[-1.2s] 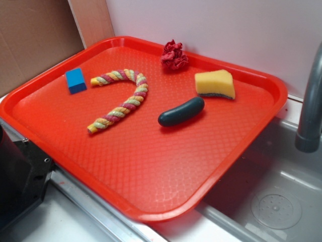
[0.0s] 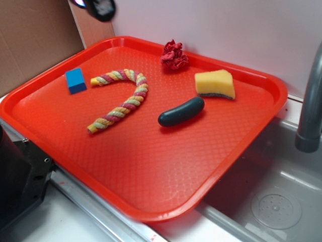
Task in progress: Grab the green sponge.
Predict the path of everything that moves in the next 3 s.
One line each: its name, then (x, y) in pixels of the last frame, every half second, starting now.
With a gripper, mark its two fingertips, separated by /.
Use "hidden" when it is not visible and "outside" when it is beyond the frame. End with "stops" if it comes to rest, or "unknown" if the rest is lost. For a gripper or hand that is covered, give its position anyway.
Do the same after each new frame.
yellow sponge with dark green pad: (215, 84) (215, 84) (215, 84) (215, 84) (212, 75) (187, 50) (149, 21)
robot's right gripper: (95, 10)/(113, 19) (158, 35)/(177, 51) (191, 64)/(207, 81) (202, 78)/(217, 96) (205, 84)/(215, 96) (178, 55)/(189, 63) (107, 24)/(122, 28)

